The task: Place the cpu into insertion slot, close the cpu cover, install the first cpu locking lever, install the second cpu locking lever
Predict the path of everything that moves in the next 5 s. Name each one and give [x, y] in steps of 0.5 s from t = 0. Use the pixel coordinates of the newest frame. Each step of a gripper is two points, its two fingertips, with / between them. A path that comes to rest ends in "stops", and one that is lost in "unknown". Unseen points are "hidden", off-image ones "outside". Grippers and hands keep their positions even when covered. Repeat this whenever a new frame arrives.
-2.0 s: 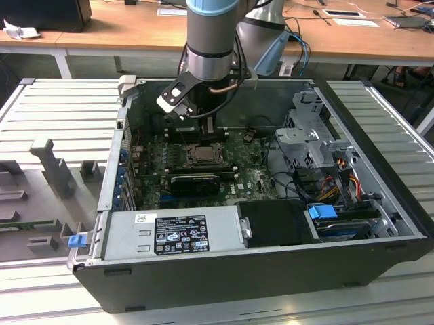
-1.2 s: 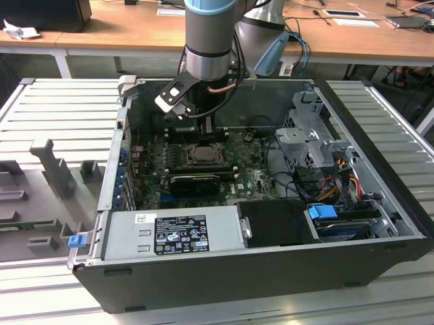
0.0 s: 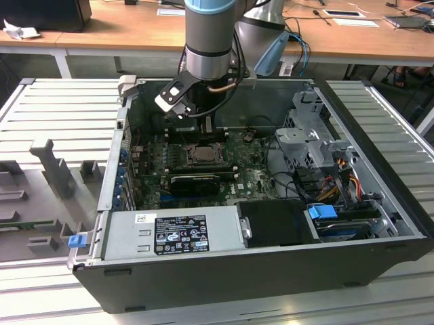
gripper: [204, 145]/[204, 145] [204, 142]/[204, 142] [204, 142]/[204, 142] [204, 141]/[204, 141] [204, 141]/[204, 141] [204, 140]/[204, 140] [204, 139]/[204, 138] [204, 136]/[204, 135] [204, 132]/[204, 132] [205, 127]/[204, 127] [205, 125]/[205, 125]

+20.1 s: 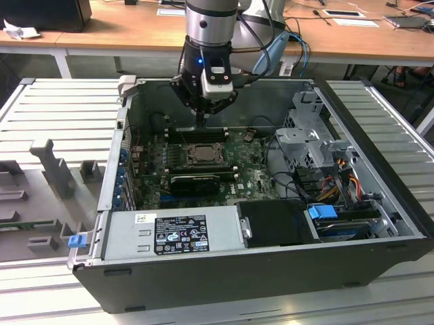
gripper: [201, 126]/[200, 126] [201, 126]/[200, 126] [201, 127]/[200, 126] [201, 127]/[200, 127] [201, 127]/[200, 127] [200, 127]/[200, 127] [198, 127]/[198, 127] [196, 127]/[196, 127] [193, 128]/[193, 128] stops

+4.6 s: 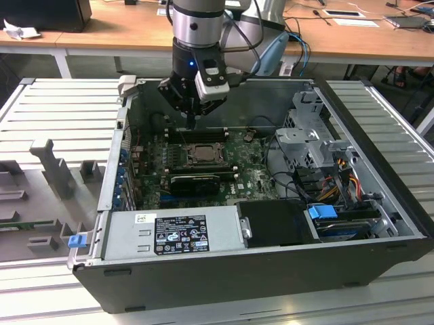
metal cpu locking lever: [180, 133] [180, 133] [180, 133] [180, 133] [180, 133] [180, 133] [180, 133] [181, 133] [182, 134] [188, 135] [195, 137]
gripper: [191, 128]/[191, 128] [191, 131]/[191, 131] [186, 134]/[186, 134] [183, 136]/[183, 136] [175, 138]/[175, 138] [173, 139]/[172, 139] [171, 136]/[171, 136] [170, 132]/[170, 132] [170, 129]/[170, 129] [172, 127]/[172, 127] [182, 127]/[182, 127]

